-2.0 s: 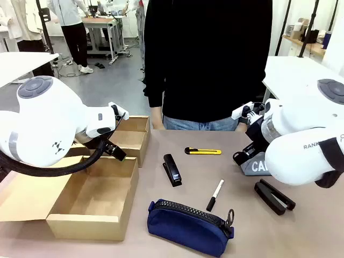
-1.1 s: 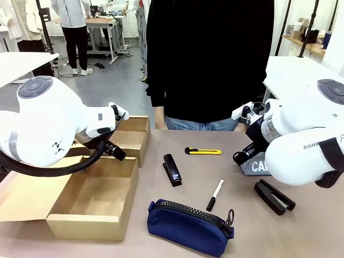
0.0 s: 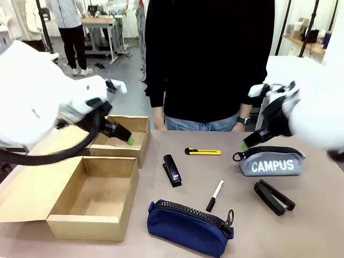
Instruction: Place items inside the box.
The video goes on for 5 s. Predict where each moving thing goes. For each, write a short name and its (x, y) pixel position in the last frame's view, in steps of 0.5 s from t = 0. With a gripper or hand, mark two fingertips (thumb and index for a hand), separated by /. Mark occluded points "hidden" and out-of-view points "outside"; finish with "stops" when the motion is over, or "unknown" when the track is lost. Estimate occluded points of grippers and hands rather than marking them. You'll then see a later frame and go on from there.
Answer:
black stapler: (275, 197) (275, 197) (275, 197) (275, 197) (275, 197) (275, 197) (275, 195) (275, 188) (213, 118) (150, 109) (115, 138)
hand on the left: (167, 132)/(163, 140) (166, 132)/(163, 140) (168, 132)/(165, 140) (168, 132)/(165, 140) (167, 131)/(163, 139) (167, 130)/(163, 138) (165, 129)/(161, 137) (166, 128)/(162, 135) (184, 101)/(183, 113) (154, 110)/(144, 114) (119, 139)/(108, 143)
hand on the right: (231, 136)/(233, 145) (230, 136)/(233, 145) (230, 136)/(233, 145) (230, 136)/(233, 145) (229, 114)/(228, 123) (253, 145)/(266, 161) (254, 197)/(286, 213) (269, 193)/(288, 209) (205, 112)/(211, 128) (181, 97)/(177, 112) (223, 137)/(227, 145)
robot's left gripper: (134, 145)/(115, 137) (72, 109)/(66, 117) outside outside outside stops
robot's right gripper: (260, 141)/(241, 149) outside/(343, 99) outside outside outside outside outside outside outside outside (282, 185)/(294, 206)

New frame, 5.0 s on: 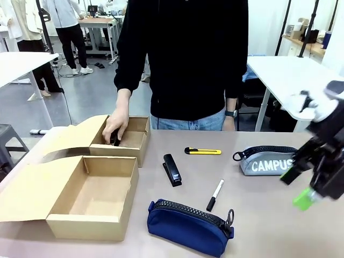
yellow utility knife: (203, 152) (203, 152) hidden hidden hidden hidden hidden hidden hidden (150, 115) (124, 138)
blue pencil case: (189, 227) (189, 227) (189, 227) (189, 227) (189, 227) (189, 227) (189, 229) (188, 233) (188, 232) (205, 226) (203, 226)
hand on the left: (119, 139)/(108, 143) (149, 112)/(144, 114) (145, 129)/(141, 136) (151, 130)/(147, 137) (156, 131)/(153, 138) (164, 129)/(161, 137) (166, 128)/(162, 135) (170, 125)/(166, 131) (186, 112)/(183, 118) (154, 112)/(145, 116) (135, 128)/(130, 135)
hand on the right: (223, 137)/(227, 145) (217, 135)/(221, 144) (218, 135)/(222, 144) outside outside (209, 126)/(207, 137) (200, 147)/(203, 154) (200, 140)/(202, 149) (197, 117)/(196, 126) outside outside
robot's right gripper: (282, 185)/(294, 206) (280, 186)/(292, 209) (203, 198)/(200, 228) (196, 191)/(190, 220) (189, 206)/(183, 234) (187, 216)/(181, 244) (184, 232)/(183, 237) (185, 229)/(183, 238) (184, 231)/(184, 233) (199, 224)/(198, 225) (198, 223)/(196, 225)

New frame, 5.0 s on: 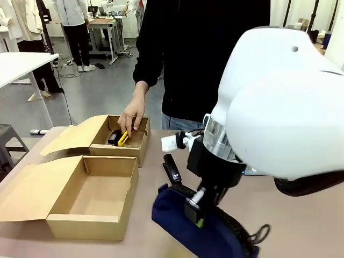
blue pencil case: (203, 226) (112, 198) (100, 196) (98, 189) (91, 191) (95, 193) stops
grey pencil case: (271, 161) (271, 161) (271, 161) (271, 161) (271, 161) (271, 161) (271, 161) (271, 161) (271, 162) (267, 161) (222, 127)
hand on the left: (135, 128)/(130, 135) (134, 128)/(126, 134) outside outside outside outside outside outside outside outside (176, 107)/(171, 116)
robot's right gripper: (198, 223)/(196, 225) (122, 189)/(119, 188) (108, 189)/(105, 187) (108, 171)/(106, 169) (93, 182)/(90, 181) (99, 186)/(97, 185) (99, 192)/(97, 191) (109, 193)/(88, 186) (108, 192)/(84, 184) (108, 188)/(78, 179) (105, 196)/(71, 189)

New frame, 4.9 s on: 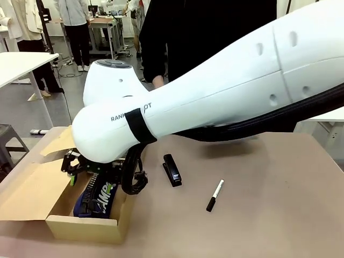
grey pencil case: (230, 129) (188, 118) (159, 127) (135, 134) stops
hand on the left: (176, 107)/(171, 116) outside outside (138, 128)/(126, 126) (145, 126)/(130, 132) (120, 100)/(125, 110) (135, 118)/(135, 126) (148, 129)/(144, 136) (153, 130)/(149, 137) (157, 130)/(154, 138) (163, 129)/(159, 136)
hand on the right: outside outside outside outside (225, 134)/(228, 142) (220, 135)/(224, 143) (215, 135)/(219, 143) (212, 131)/(215, 138) (208, 125)/(211, 131) (205, 119)/(207, 124) (203, 162)/(205, 176)
robot's right gripper: (106, 192)/(74, 184) (105, 207)/(65, 202) (116, 196)/(77, 188) (190, 169)/(168, 140) (245, 142)/(245, 108) (269, 145)/(274, 114) (271, 160)/(275, 133) (271, 155)/(275, 127) (271, 156)/(275, 128) (269, 157)/(270, 130) (288, 153)/(282, 130)

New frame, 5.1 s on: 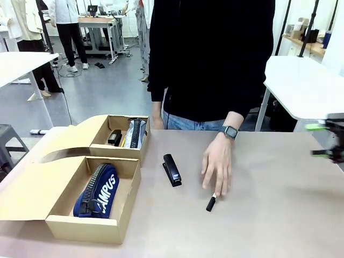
white marker with black cap: (215, 196) (216, 194) (212, 149) (178, 112) (124, 107) (111, 127) (107, 139) (109, 141) hidden hidden hidden
hand on the left: (163, 128)/(160, 136) (164, 127)/(160, 135) (166, 128)/(161, 132) (181, 109)/(174, 118) (124, 103)/(118, 107) (113, 125)/(105, 130) (109, 135)/(102, 139) (109, 137)/(105, 144) (120, 135)/(105, 142) (130, 104)/(127, 110) (144, 123)/(140, 130)
hand on the right: (203, 173)/(205, 188) (206, 186)/(210, 202) (213, 145)/(210, 152) (186, 106)/(182, 110) (210, 119)/(213, 124) outside outside outside outside outside outside
robot's right gripper: (303, 153)/(299, 129) (334, 160)/(333, 135) (322, 152)/(316, 129) (310, 147)/(298, 128) (267, 139)/(250, 129) (202, 155)/(181, 161) (189, 168)/(169, 180) (175, 163)/(157, 174) (182, 163)/(162, 170) (179, 171)/(158, 178) (172, 175)/(168, 177)

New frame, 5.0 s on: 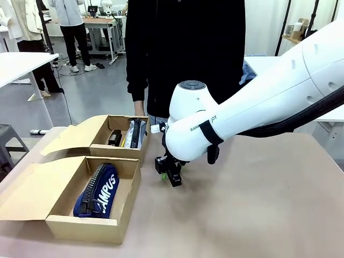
black stapler with white label: (172, 170) (173, 171) (174, 171) (199, 182) (217, 175) (236, 169) (277, 142) (280, 146) (271, 153) (264, 158) (260, 162)
cardboard box with lid: (105, 139) (105, 139) (105, 139) (105, 139) (104, 138) (102, 137) (112, 130) (120, 136) (119, 139) stops
hand on the left: (144, 123)/(140, 130) (140, 131)/(136, 137) (140, 131)/(136, 137) (141, 126)/(137, 134) (119, 114)/(117, 123) (96, 102)/(97, 112) (106, 82)/(104, 92) (139, 100)/(130, 104) (148, 116)/(143, 115) (148, 116)/(144, 119) (148, 113)/(145, 120)
hand on the right: outside (216, 132)/(219, 140) outside outside outside (70, 128)/(68, 146) (93, 107)/(84, 125) (128, 120)/(121, 133) (137, 133)/(138, 142) (138, 136)/(138, 144) (139, 137)/(141, 144)
robot's right gripper: (172, 175)/(168, 177) (175, 174)/(167, 176) (177, 173)/(169, 176) (204, 183)/(194, 184) (217, 190)/(206, 190) (230, 180)/(220, 177) (286, 142)/(277, 133) (280, 150)/(271, 142) (268, 159)/(258, 152) (266, 161)/(257, 154) (260, 165)/(250, 159)

